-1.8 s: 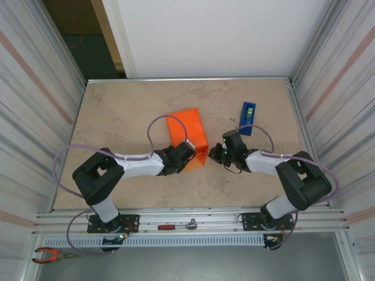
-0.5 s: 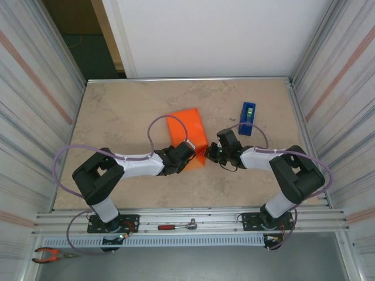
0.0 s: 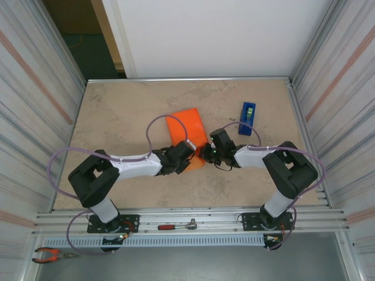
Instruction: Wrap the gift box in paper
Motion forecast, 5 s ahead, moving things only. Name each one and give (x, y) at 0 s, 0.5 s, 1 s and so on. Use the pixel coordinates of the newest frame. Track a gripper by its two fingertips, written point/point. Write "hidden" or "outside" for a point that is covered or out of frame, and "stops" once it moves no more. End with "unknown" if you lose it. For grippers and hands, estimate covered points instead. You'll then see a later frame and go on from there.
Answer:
gift box in orange wrapping paper: (188, 138) (189, 138) (189, 138) (189, 138) (188, 139) (190, 145) (191, 147) (191, 146) stops
robot's left gripper: (175, 152)/(183, 161) (172, 135)/(185, 142) (158, 133)/(173, 136) (155, 133)/(171, 134) (167, 137)/(181, 137) (174, 141)/(187, 141) (169, 139)/(183, 139) (168, 142)/(182, 141) (172, 151)/(185, 150) (173, 151)/(187, 149) (157, 142)/(173, 140)
robot's right gripper: (200, 154)/(200, 154) (203, 155)/(203, 155) (204, 158)/(204, 158) (213, 149)/(213, 149) (212, 138)/(212, 138) (207, 152)/(207, 152) (215, 156)/(215, 156) (205, 172)/(205, 172) (201, 164)/(201, 164) (206, 159)/(206, 159) (208, 163)/(208, 163)

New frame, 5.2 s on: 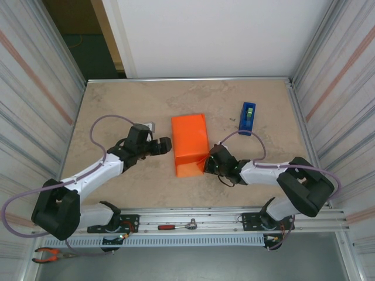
robot's left gripper: (153, 145)/(169, 143) (155, 153)/(169, 152) (163, 160)/(177, 162) (164, 160)/(178, 162) (164, 159)/(179, 162) (151, 165)/(163, 163) (162, 169)/(170, 170) (165, 174)/(172, 175) (167, 172)/(172, 173) (170, 169)/(173, 170) (172, 168)/(173, 168)
robot's right gripper: (207, 163)/(207, 163) (204, 162)/(204, 162) (202, 162)/(202, 162) (201, 163)/(201, 163) (199, 164)/(199, 164) stops

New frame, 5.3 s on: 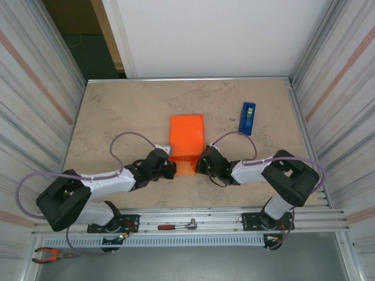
robot's left gripper: (175, 167)/(175, 167) (178, 164)/(178, 164) (180, 163)/(185, 162) (177, 159)/(183, 159) (165, 166)/(165, 166) (163, 169)/(163, 169) (173, 165)/(173, 165) (177, 163)/(177, 163) (180, 164)/(180, 164) (179, 165)/(179, 165) (177, 157)/(178, 157)

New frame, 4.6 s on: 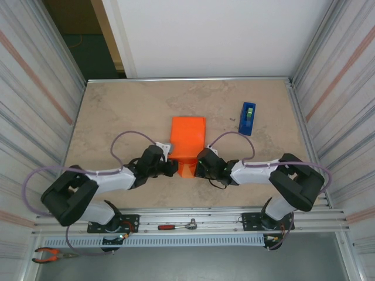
robot's left gripper: (178, 164)/(179, 164) (175, 156)/(176, 156) (168, 153)/(170, 153) (167, 153)/(170, 153) (167, 150)/(170, 150) (167, 151)/(170, 151) (167, 151)/(171, 151) (170, 145)/(175, 145) (172, 140)/(177, 140) (174, 143)/(179, 143) (177, 148)/(182, 149)
robot's right gripper: (198, 168)/(198, 168) (205, 155)/(205, 155) (197, 151)/(197, 151) (198, 150)/(198, 150) (198, 154)/(212, 156) (197, 161)/(211, 162) (201, 156)/(213, 158) (205, 151)/(213, 152) (195, 148)/(195, 148) (194, 150)/(194, 150) (203, 151)/(203, 151)

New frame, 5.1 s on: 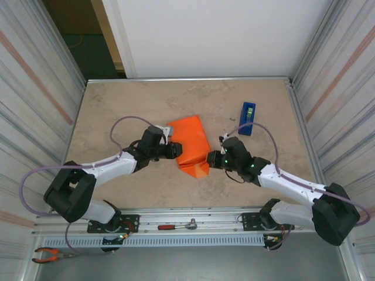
robot's left gripper: (177, 148)/(182, 148) (177, 147)/(182, 148) (174, 148)/(180, 148) (161, 141)/(175, 143) (151, 151)/(169, 152) (149, 153)/(167, 154) (148, 155)/(166, 155) (146, 155)/(164, 155) (145, 154)/(164, 154) (152, 151)/(170, 152) (159, 147)/(178, 147)
robot's right gripper: (207, 157)/(207, 157) (210, 169)/(210, 169) (202, 170)/(202, 170) (203, 170)/(203, 170) (200, 163)/(200, 163) (198, 164)/(198, 164) (191, 166)/(191, 166) (187, 170)/(187, 170) (187, 169)/(187, 169) (206, 149)/(206, 149) (219, 153)/(219, 153)

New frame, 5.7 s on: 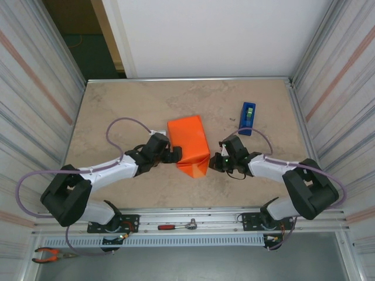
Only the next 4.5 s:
robot's left gripper: (159, 151)/(178, 151) (159, 154)/(179, 154) (150, 148)/(170, 147) (152, 146)/(172, 147) (153, 148)/(172, 149) (154, 149)/(173, 150) (156, 152)/(174, 153) (173, 173)/(179, 175) (186, 183)/(190, 185) (190, 171)/(194, 173)
robot's right gripper: (209, 164)/(209, 164) (206, 161)/(206, 161) (206, 165)/(212, 167) (205, 172)/(211, 173) (203, 173)/(208, 174) (205, 174)/(207, 174) (206, 172)/(206, 172) (204, 167)/(204, 167) (202, 165)/(202, 165) (199, 165)/(205, 166)

